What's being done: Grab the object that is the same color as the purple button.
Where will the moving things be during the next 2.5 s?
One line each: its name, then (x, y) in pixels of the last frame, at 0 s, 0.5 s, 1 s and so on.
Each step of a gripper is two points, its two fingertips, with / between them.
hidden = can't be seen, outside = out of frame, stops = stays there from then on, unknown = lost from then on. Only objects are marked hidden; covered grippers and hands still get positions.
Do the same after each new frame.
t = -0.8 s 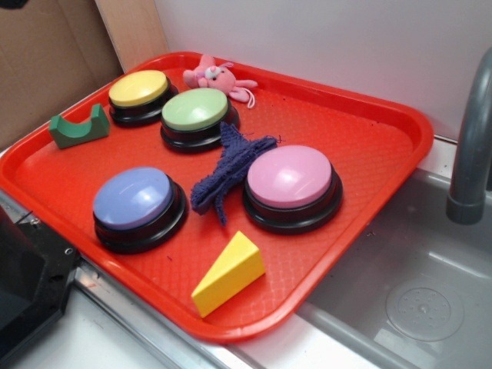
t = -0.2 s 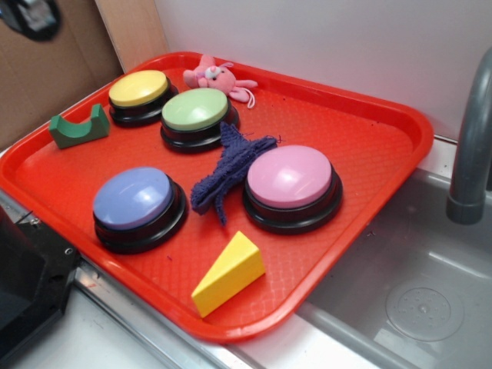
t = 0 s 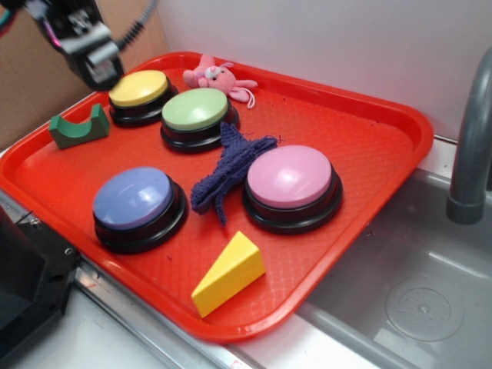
dark purple knitted cloth: (231, 169) (231, 169) (231, 170) (229, 166) (219, 132) (178, 49)
robot's right gripper: (77, 49)/(107, 72) (184, 144)/(212, 179) (208, 182)/(233, 221) (214, 189)/(233, 218) (204, 148)/(218, 160) (144, 55)/(163, 60)

